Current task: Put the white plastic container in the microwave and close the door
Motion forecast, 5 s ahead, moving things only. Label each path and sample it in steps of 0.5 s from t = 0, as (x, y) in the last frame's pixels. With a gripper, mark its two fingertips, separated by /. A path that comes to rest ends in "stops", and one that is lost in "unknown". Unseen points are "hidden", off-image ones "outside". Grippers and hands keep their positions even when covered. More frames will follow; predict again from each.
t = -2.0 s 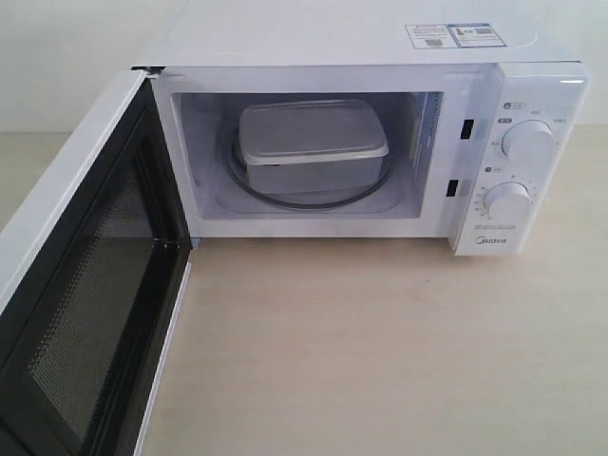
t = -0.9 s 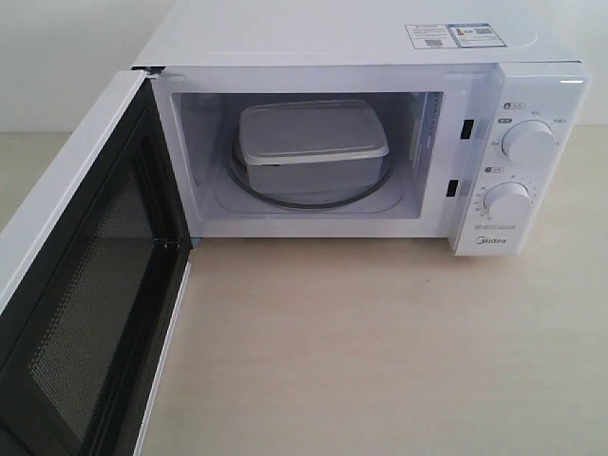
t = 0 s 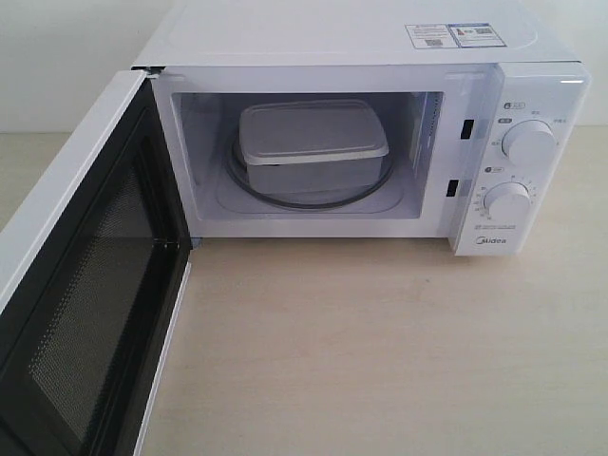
white microwave door: (84, 304) (84, 304) (84, 304) (84, 304) (81, 303) (81, 303) (81, 303) (106, 306) (207, 278) (315, 219) (318, 186)
robot's left gripper: outside outside outside outside outside outside outside (42, 274)/(46, 275) (201, 250)/(205, 251) (256, 222)/(259, 223) (229, 208)/(232, 210)

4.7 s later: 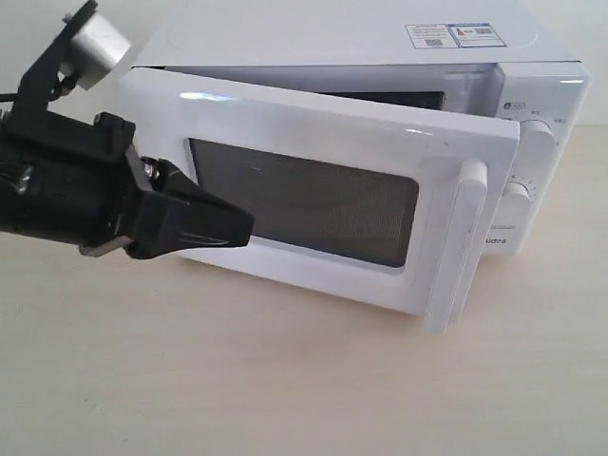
white microwave door: (319, 197) (318, 180) (317, 173) (317, 173) (317, 173) (317, 173) (317, 173) (317, 173) (316, 170) (314, 165) (313, 162)
robot's left gripper: (251, 227)/(254, 228) (210, 219)/(213, 221) (194, 253)/(197, 255) (192, 245)/(195, 247) (194, 256)/(197, 258) (194, 255)/(197, 257) (192, 245)/(195, 247) stops
robot's right gripper: outside outside outside outside outside (483, 81)/(483, 81) (425, 126)/(425, 126) (396, 115)/(396, 115) (391, 104)/(391, 104) (403, 106)/(403, 106) (404, 100)/(404, 100)

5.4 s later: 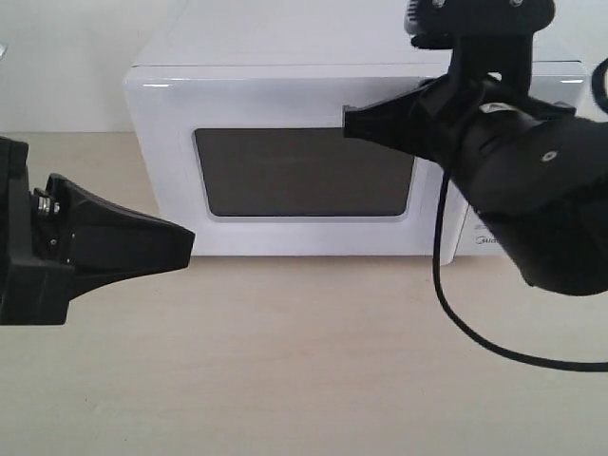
robot's left gripper: (192, 244)/(195, 246) (198, 256)/(201, 259) (189, 245)/(192, 247) (157, 196)/(160, 198) outside outside outside outside stops
robot's right gripper: (429, 91)/(429, 91) (430, 85)/(430, 85) (490, 86)/(490, 86) (502, 73)/(502, 73) (503, 73)/(504, 73) (503, 73)/(504, 73) (503, 73)/(504, 73) (504, 73)/(504, 73) (504, 73)/(504, 73) (504, 73)/(504, 73) (554, 62)/(554, 62)

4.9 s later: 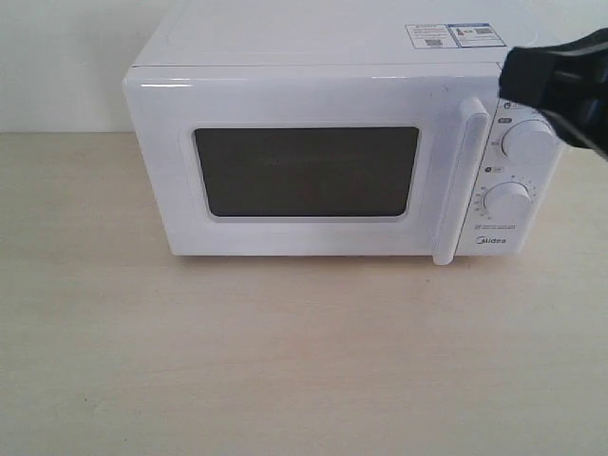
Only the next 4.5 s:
robot's right gripper: (522, 58)/(522, 58) outside outside outside outside outside outside stops

